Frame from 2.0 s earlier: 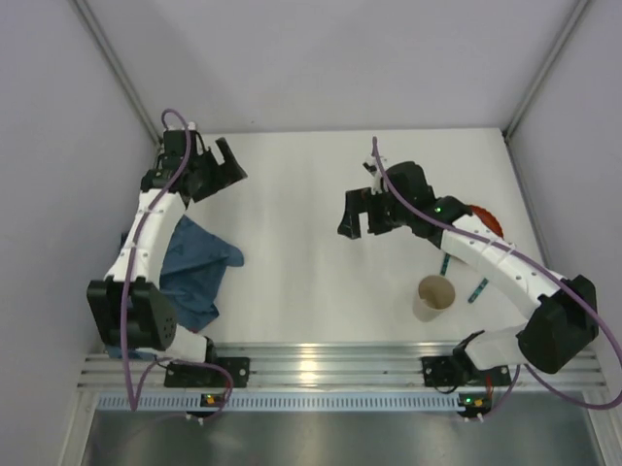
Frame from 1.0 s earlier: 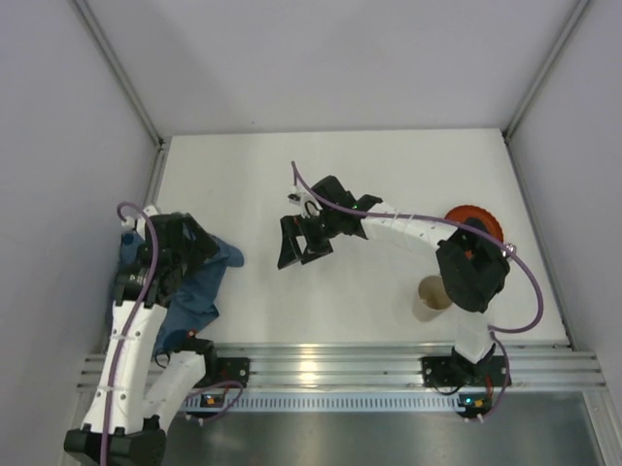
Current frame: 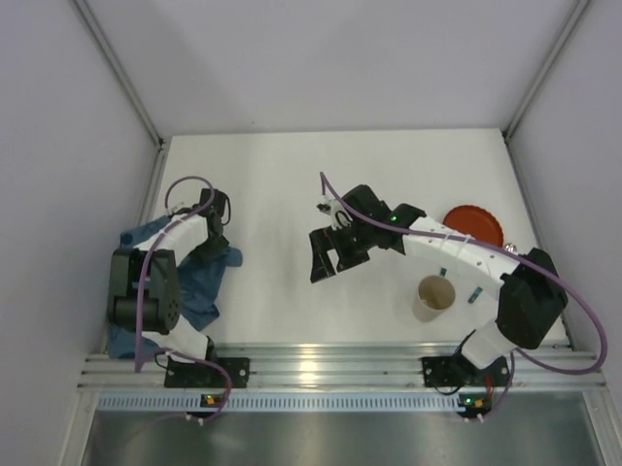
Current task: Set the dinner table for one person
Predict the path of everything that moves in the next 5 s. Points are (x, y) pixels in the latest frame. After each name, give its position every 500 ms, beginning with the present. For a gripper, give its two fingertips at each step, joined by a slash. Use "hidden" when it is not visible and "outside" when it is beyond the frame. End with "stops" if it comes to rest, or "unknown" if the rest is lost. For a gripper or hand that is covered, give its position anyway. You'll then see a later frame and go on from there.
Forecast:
blue letter-print placemat: (170, 283) (211, 262) (236, 248) (238, 247) (238, 247) (238, 247) (240, 246) (251, 245) (272, 238) (299, 227) (319, 225)
robot's left gripper: (202, 263)/(214, 253) (255, 212)/(255, 212) (310, 189)/(331, 168) (257, 217)/(283, 199) (246, 239)/(273, 224) (238, 253)/(263, 236) (241, 255)/(264, 240) (237, 264)/(259, 248) (237, 261)/(259, 247) (265, 238)/(289, 229) (290, 236)/(312, 225)
robot's right gripper: (312, 280)/(336, 270) (316, 280)/(341, 269) (317, 279)/(343, 269) (304, 259)/(330, 254) (300, 255)/(310, 254) (299, 255)/(304, 254) (301, 255)/(301, 255) (349, 261)/(349, 261) (381, 266)/(381, 266) (394, 273)/(394, 273) (434, 259)/(434, 259)

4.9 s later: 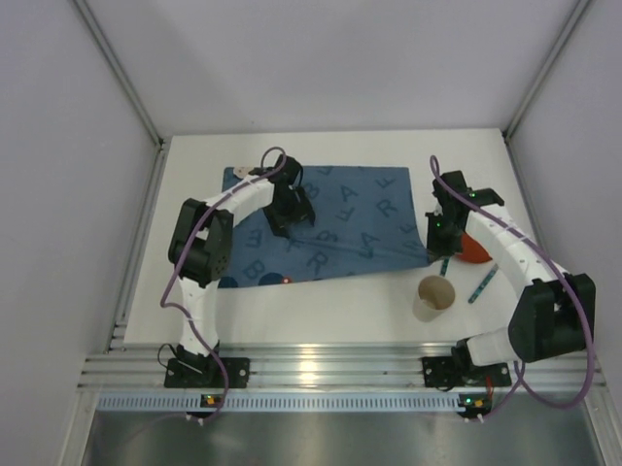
beige cup: (433, 297) (433, 297) (433, 297) (433, 297) (433, 297) (433, 297) (429, 293) (424, 245) (402, 189) (394, 179) (394, 179)
robot's left gripper: (288, 236)/(311, 225) (291, 229)/(314, 218) (287, 210)/(311, 197) (241, 259)/(265, 245) (242, 271)/(264, 256) (244, 274)/(266, 258) (244, 267)/(266, 251) (243, 250)/(266, 234) (242, 245)/(266, 229) (235, 253)/(261, 238) (235, 253)/(261, 238)
robot's right gripper: (431, 260)/(432, 260) (417, 260)/(452, 265) (425, 241)/(463, 247) (434, 268)/(473, 278) (435, 276)/(472, 286) (434, 279)/(468, 289) (443, 295)/(452, 298) (446, 254)/(447, 254) (418, 197)/(419, 197) (400, 182)/(411, 184) (396, 168)/(427, 175)

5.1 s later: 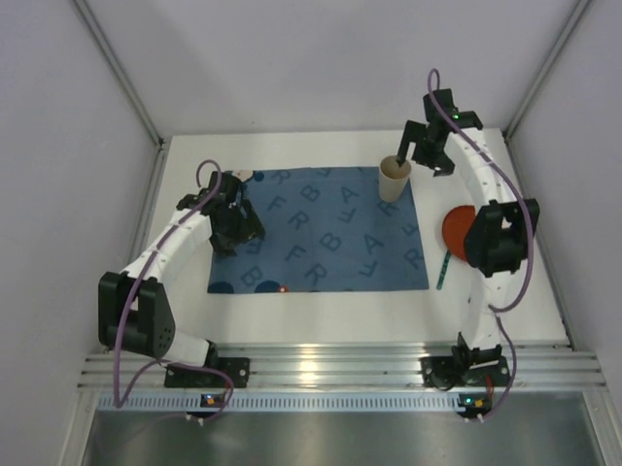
red plate: (472, 234) (472, 234) (472, 234) (473, 237) (480, 223) (460, 197) (376, 210) (335, 234) (320, 232) stops
robot's left gripper: (236, 254)/(262, 239) (249, 253)/(275, 240) (250, 256)/(275, 243) (249, 256)/(275, 244) (251, 258)/(276, 247) (249, 247)/(275, 235) (206, 233)/(233, 215) (194, 262)/(222, 243) (187, 273)/(216, 253) (191, 271)/(221, 253) (226, 250)/(256, 239)
robot's right gripper: (402, 166)/(434, 174) (432, 215)/(466, 225) (428, 229)/(457, 235) (440, 237)/(442, 237) (449, 229)/(449, 229) (428, 178)/(428, 178) (348, 219)/(348, 219) (309, 248)/(309, 248) (295, 245)/(295, 245) (287, 259)/(311, 239) (343, 222)/(380, 210)

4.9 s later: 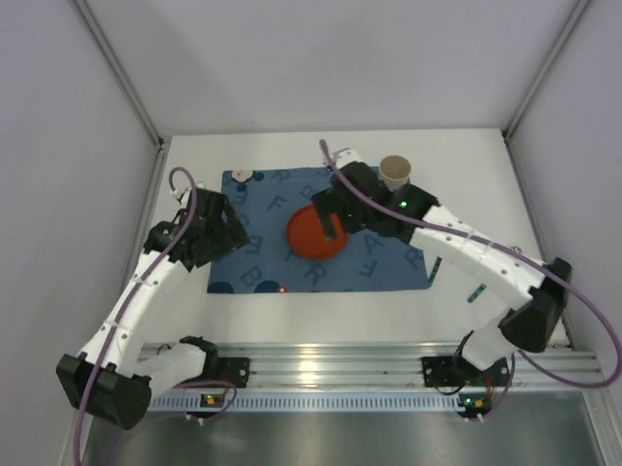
green-handled fork: (442, 252) (442, 252) (442, 252) (442, 252) (441, 252) (452, 254) (457, 225) (449, 210) (443, 208) (442, 206) (402, 214)
robot's left gripper: (215, 255)/(244, 240) (339, 234)/(369, 237) (385, 239)/(414, 246) (339, 231)/(369, 236) (316, 230)/(347, 234) (326, 229)/(356, 233) (362, 233)/(390, 239) (400, 235)/(426, 242) (419, 231)/(439, 236) (436, 233)/(436, 233) (407, 240)/(407, 241)
robot's right gripper: (326, 225)/(361, 210) (400, 239)/(441, 238) (447, 266)/(484, 280) (431, 253)/(460, 262) (440, 252)/(444, 253) (457, 256)/(458, 257) (462, 222)/(463, 222) (453, 203)/(454, 204) (444, 208)/(445, 208) (441, 206)/(442, 207) (425, 200)/(454, 214)

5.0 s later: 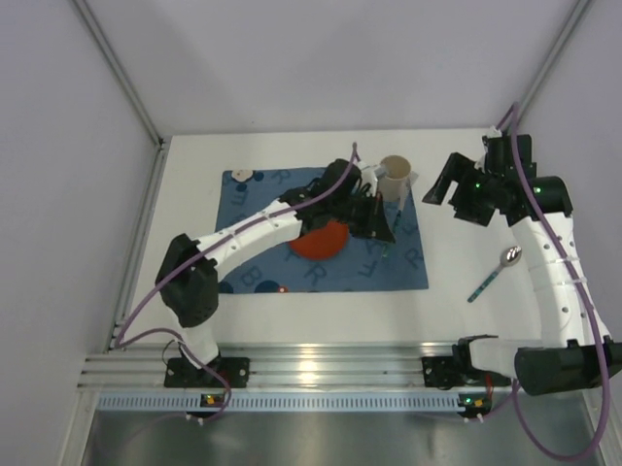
green-handled fork: (398, 215) (294, 191) (264, 214) (261, 231) (261, 237) (264, 242) stops
robot's left gripper: (393, 240)/(394, 240) (298, 217)/(299, 217) (269, 236)/(269, 235) (263, 251)/(264, 250) (258, 257)/(260, 256) (251, 255)/(257, 253) (252, 238)/(259, 235) (258, 227)/(266, 223) (253, 240)/(260, 237) (257, 241)/(264, 239) (254, 234)/(260, 233)
robot's right gripper: (425, 199)/(455, 213) (423, 208)/(452, 221) (420, 219)/(448, 232) (419, 222)/(447, 234) (419, 225)/(447, 237) (419, 225)/(447, 237) (421, 230)/(454, 244) (465, 258)/(499, 279) (478, 268)/(509, 292) (481, 272)/(499, 286) (500, 280)/(508, 287)

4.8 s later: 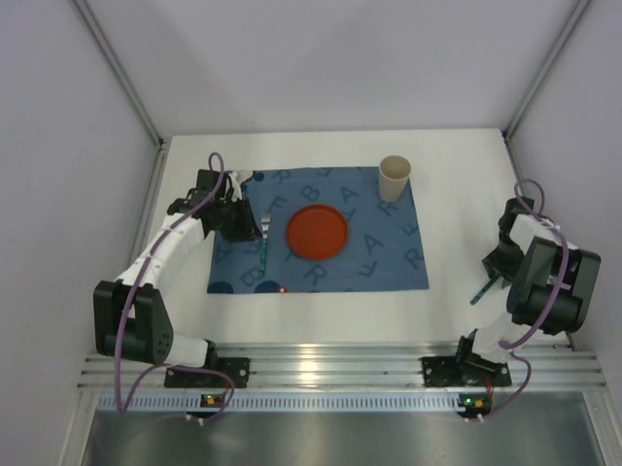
green-handled spoon: (498, 276) (501, 278) (491, 255) (439, 249) (388, 249) (370, 242) (369, 238) stops
robot's left gripper: (255, 238)/(261, 236) (254, 232)/(261, 230) (256, 228)/(262, 226) (256, 226)/(262, 225) (246, 229)/(268, 223) (238, 232)/(264, 225) (237, 233)/(262, 227) (235, 235)/(260, 229) (240, 232)/(265, 223) (221, 221)/(251, 210) (188, 235)/(223, 227)
robot's right gripper: (494, 278)/(505, 287) (503, 281)/(504, 282) (493, 267)/(493, 267) (437, 228)/(437, 229) (384, 249)/(385, 249) (369, 240)/(369, 240) (368, 234)/(376, 233) (365, 227)/(379, 226) (372, 204)/(408, 202) (408, 247)/(441, 242) (405, 246)/(438, 243)

